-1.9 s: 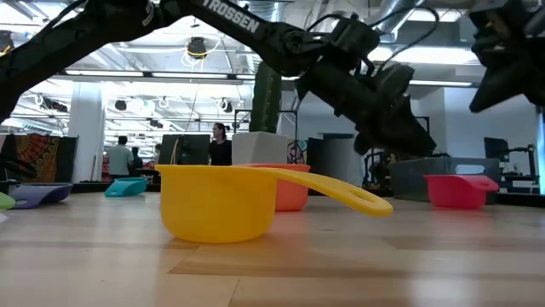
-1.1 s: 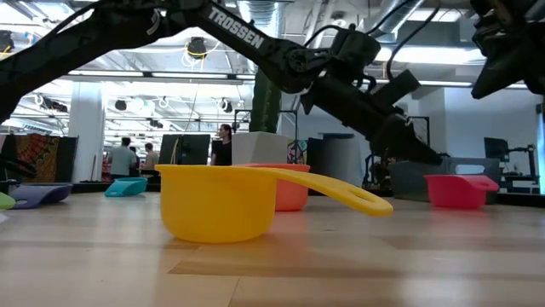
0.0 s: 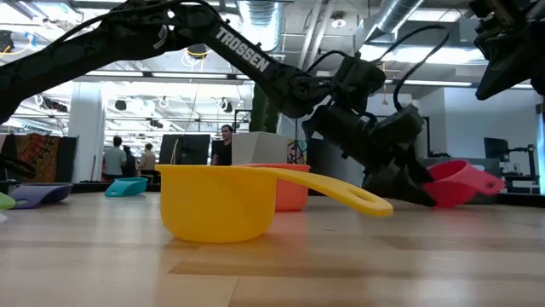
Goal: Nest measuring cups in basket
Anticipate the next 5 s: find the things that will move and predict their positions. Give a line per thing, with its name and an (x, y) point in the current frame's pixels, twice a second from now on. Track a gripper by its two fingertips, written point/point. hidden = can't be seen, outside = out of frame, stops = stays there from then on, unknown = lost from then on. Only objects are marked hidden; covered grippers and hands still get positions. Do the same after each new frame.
pink measuring cup: (456, 183) (446, 183) (424, 153) (416, 87) (411, 81) (414, 63) (402, 52) (372, 37) (348, 20) (344, 19) (331, 34)
robot's left gripper: (441, 185)/(439, 200) (436, 188)/(436, 189) (412, 158)/(412, 159) (404, 83)/(404, 83) (403, 71)/(403, 71) (401, 58)/(401, 58) (380, 54)/(382, 51) (315, 21)/(330, 2) (323, 14)/(330, 4) (321, 24)/(330, 15) (332, 27)/(332, 26)
robot's right gripper: (477, 95)/(479, 98) (477, 96)/(479, 98) (468, 98)/(470, 100) (447, 59)/(455, 83) (445, 51)/(448, 70) (438, 45)/(440, 62) (412, 39)/(412, 39) (368, 25)/(368, 25) (352, 9)/(352, 9) (352, 2)/(352, 3) outside

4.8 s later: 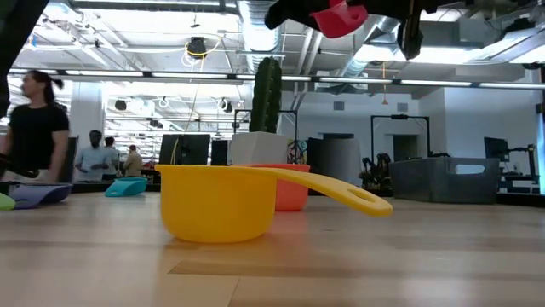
pink measuring cup: (340, 18) (317, 57) (295, 96) (278, 129) (269, 153) (267, 163) (266, 174) (265, 180) stops
robot's left gripper: (329, 27)/(334, 22) (328, 31)/(329, 30) (285, 92)/(285, 92) (279, 158)/(279, 158) (271, 171)/(271, 171) (271, 151)/(275, 148) (288, 102)/(294, 98) (284, 86)/(293, 83) (266, 88)/(276, 86) (237, 105)/(249, 103) (236, 136)/(249, 134)
robot's right gripper: (347, 0)/(347, 1) outside/(345, 0) (373, 30)/(378, 63) (399, 40)/(405, 68) (401, 45)/(408, 73) (402, 45)/(408, 73) (407, 58)/(415, 83) (421, 56)/(429, 83) (445, 49)/(449, 80) (475, 51)/(476, 83) (445, 70)/(452, 96)

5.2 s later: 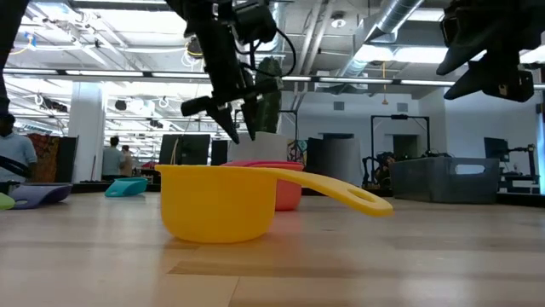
blue measuring cup: hidden hidden hidden hidden hidden (265, 128) (271, 91) (277, 103) (264, 132) (263, 158) (260, 175)
robot's left gripper: (242, 142)/(255, 139) (247, 167)/(260, 163) (244, 186)/(254, 184) (248, 184)/(249, 184) (257, 167)/(257, 167) (261, 127)/(261, 127) (274, 90)/(274, 90) (278, 110)/(278, 110) (263, 140)/(263, 140) (259, 154)/(261, 154) (239, 140)/(247, 138)
robot's right gripper: (439, 73)/(448, 98) (426, 81)/(436, 103) (426, 84)/(436, 105) (428, 89)/(437, 106) (428, 90)/(436, 105) (427, 90)/(435, 105) (423, 93)/(431, 106) (419, 95)/(426, 107) (419, 94)/(426, 107) (417, 91)/(424, 104) (416, 89)/(425, 106)

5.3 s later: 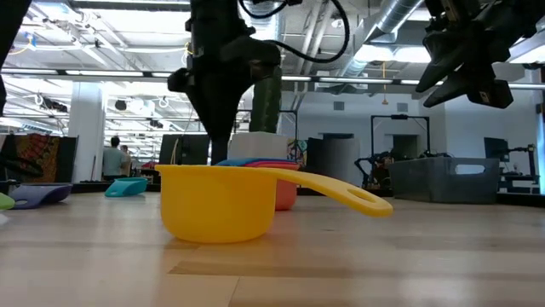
yellow measuring cup: (240, 200) (240, 200) (240, 200) (240, 200) (240, 200) (290, 188) (302, 195) stops
robot's left gripper: (220, 142)/(226, 141) (227, 100)/(236, 97) (181, 77)/(195, 69) (156, 96)/(191, 74) (154, 147)/(204, 120) (162, 195)/(215, 176) (174, 159)/(222, 140) (204, 137)/(249, 120) (218, 139)/(261, 124) (239, 115)/(266, 106) (261, 144)/(295, 130)
robot's right gripper: (416, 90)/(425, 105) (419, 88)/(426, 105) (415, 73)/(422, 92) (384, 77)/(393, 97) (386, 66)/(396, 89) (400, 48)/(410, 73) (409, 48)/(419, 73) (417, 48)/(426, 74) (437, 42)/(445, 69) (433, 52)/(442, 77) (433, 56)/(442, 77)

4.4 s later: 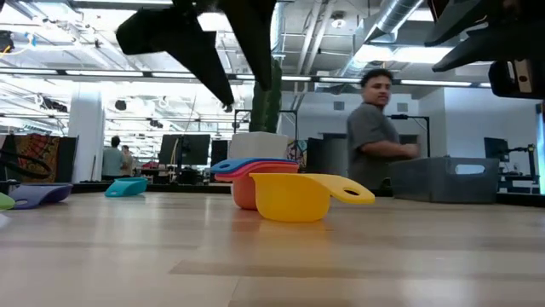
yellow measuring cup: (302, 195) (302, 195) (302, 195) (302, 195) (302, 195) (298, 196) (284, 197) (266, 167) (253, 98) (251, 89) (257, 121)
robot's left gripper: (237, 104)/(268, 90) (266, 139)/(299, 125) (252, 166)/(291, 150) (242, 166)/(283, 149) (239, 166)/(281, 149) (238, 212)/(283, 197) (243, 209)/(268, 202) (241, 204)/(243, 204) (248, 108)/(249, 107) (248, 116)/(249, 116) (256, 139)/(257, 138)
robot's right gripper: (431, 46)/(439, 72) (436, 54)/(445, 76) (422, 63)/(431, 83) (390, 88)/(400, 107) (366, 144)/(375, 157) (357, 144)/(367, 156) (366, 141)/(375, 155) (373, 118)/(381, 133) (377, 59)/(381, 73) (377, 69)/(380, 77) (357, 80)/(361, 87)

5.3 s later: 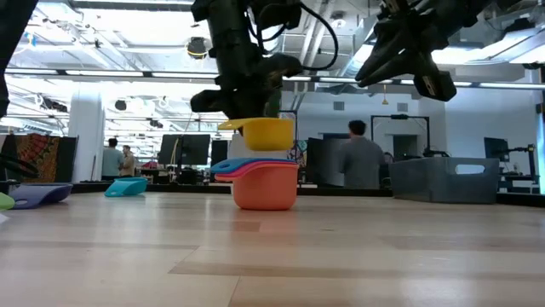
yellow measuring cup: (263, 133) (263, 145) (263, 158) (260, 169) stops
robot's left gripper: (255, 144)/(256, 143) (251, 156)/(252, 156) (252, 161)/(259, 159) (255, 139)/(267, 136) (222, 105)/(232, 103) (131, 96)/(145, 93) outside outside outside outside outside
robot's right gripper: (355, 79)/(359, 86) (356, 82)/(360, 89) (359, 83)/(363, 90) (362, 86)/(366, 93) (362, 85)/(366, 92) (369, 80)/(372, 87) (375, 76)/(378, 84) (361, 60)/(365, 68) (353, 55)/(357, 64) (305, 47)/(309, 58) (307, 38)/(310, 49)

